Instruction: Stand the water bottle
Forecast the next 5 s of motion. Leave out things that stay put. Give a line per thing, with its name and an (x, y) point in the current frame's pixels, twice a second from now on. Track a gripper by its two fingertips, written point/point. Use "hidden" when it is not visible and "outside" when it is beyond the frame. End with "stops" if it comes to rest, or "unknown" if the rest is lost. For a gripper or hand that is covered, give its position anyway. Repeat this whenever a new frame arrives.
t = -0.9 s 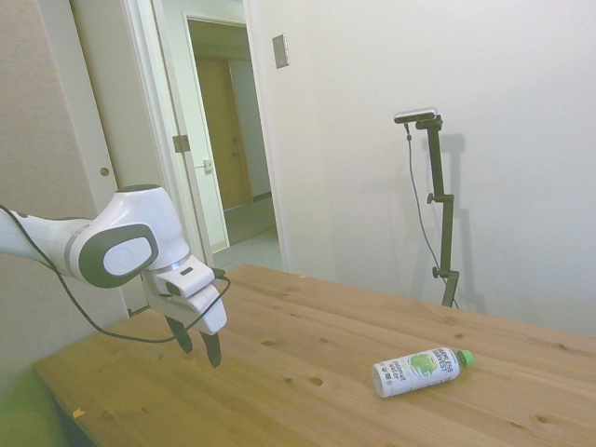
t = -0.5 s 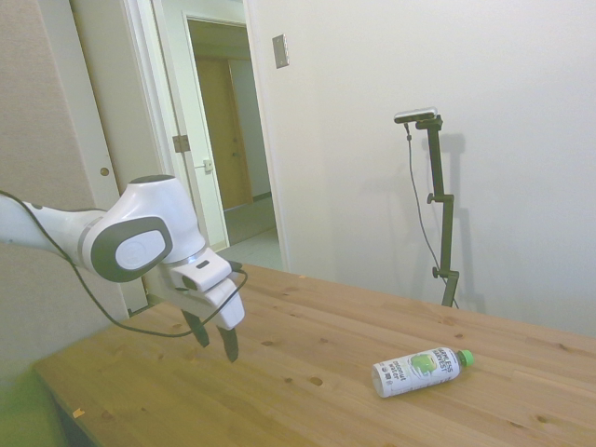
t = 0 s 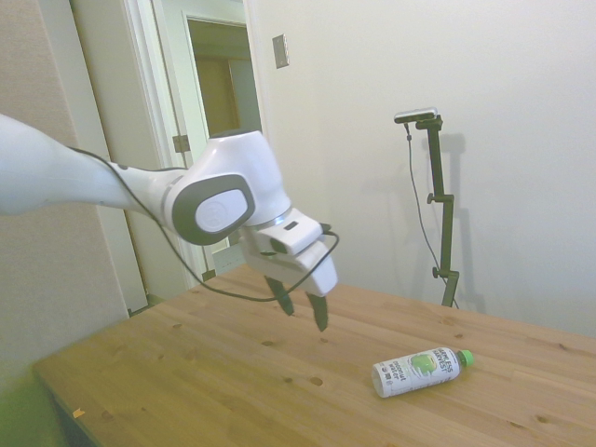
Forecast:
white bottle with green cap: (420, 372) (420, 372) (420, 372) (420, 372) (420, 372) (420, 372) (420, 372) (417, 371) (410, 369) (400, 314) (373, 285)
gripper: (325, 325)/(296, 310) (413, 318)/(380, 303) (453, 321)/(418, 304) (481, 347)/(449, 325) (483, 362)/(452, 339) (477, 369)/(447, 346) (474, 373)/(444, 350) (468, 372)/(444, 353) (450, 360)/(441, 353) (426, 284)/(418, 280) (381, 249)/(374, 247)

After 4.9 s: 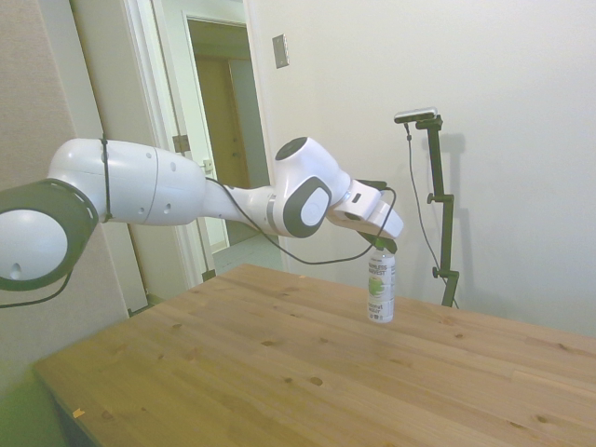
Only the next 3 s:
white bottle with green cap: (381, 284) (339, 291) (332, 293) (333, 299) stops
gripper: (393, 249)/(385, 246) (346, 256)/(339, 254) (337, 259)/(331, 257) (341, 266)/(335, 263) (344, 262)/(336, 258) (337, 239)/(320, 231) (317, 260)/(291, 253)

